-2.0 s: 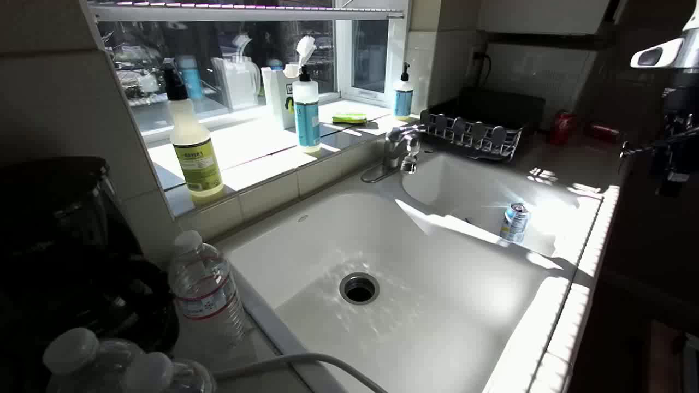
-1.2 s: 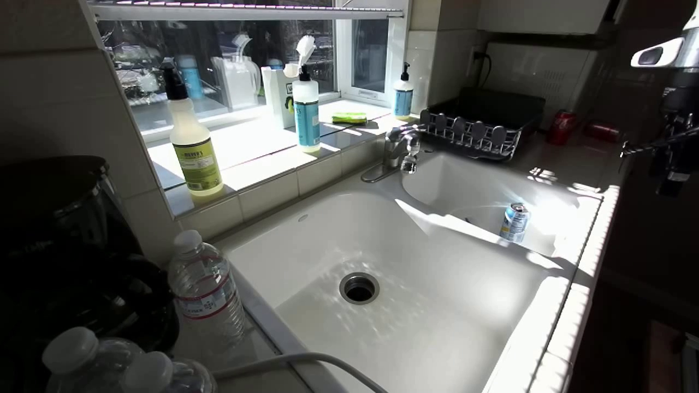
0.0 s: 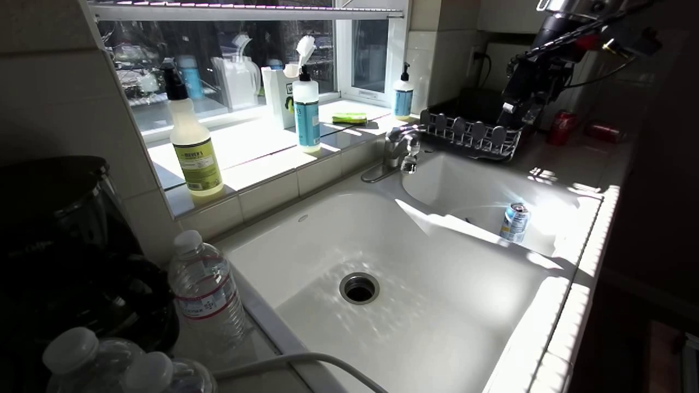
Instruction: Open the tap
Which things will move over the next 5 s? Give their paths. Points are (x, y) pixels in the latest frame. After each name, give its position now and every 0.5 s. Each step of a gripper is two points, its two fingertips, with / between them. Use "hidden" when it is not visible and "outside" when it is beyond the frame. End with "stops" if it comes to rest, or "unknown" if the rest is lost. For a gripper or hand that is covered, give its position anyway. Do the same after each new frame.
gripper: (527, 123)/(504, 126) (528, 122)/(506, 125) (513, 143)/(484, 144) (482, 143)/(451, 137) (479, 134)/(449, 128) (479, 134)/(449, 128) (478, 134)/(449, 128) (467, 127)/(439, 116) (455, 139)/(431, 121) (447, 138)/(427, 115) (442, 142)/(423, 117)

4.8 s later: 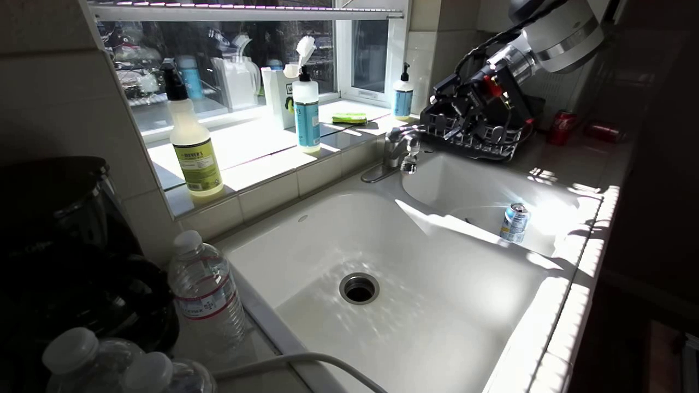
gripper: (445, 140)/(425, 115) (436, 144)/(419, 121) (424, 143)/(411, 125) (416, 140)/(406, 126) (409, 135)/(405, 131) (408, 134)/(405, 130) (409, 131)/(406, 127) (408, 127)/(405, 124) (407, 125)/(404, 121) (405, 121)/(402, 118) (403, 120)/(400, 116)

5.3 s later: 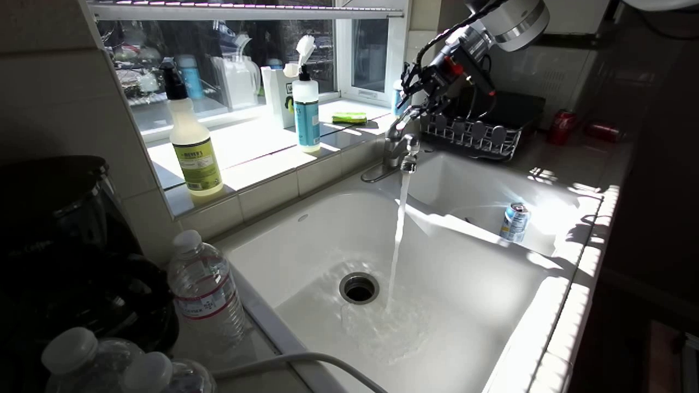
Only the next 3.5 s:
gripper: (411, 121)/(398, 109) (427, 120)/(401, 104) (432, 125)/(403, 116) (442, 123)/(414, 119) (469, 130)/(444, 132) (476, 130)/(457, 135) (482, 131)/(464, 137) (487, 131)/(469, 138)

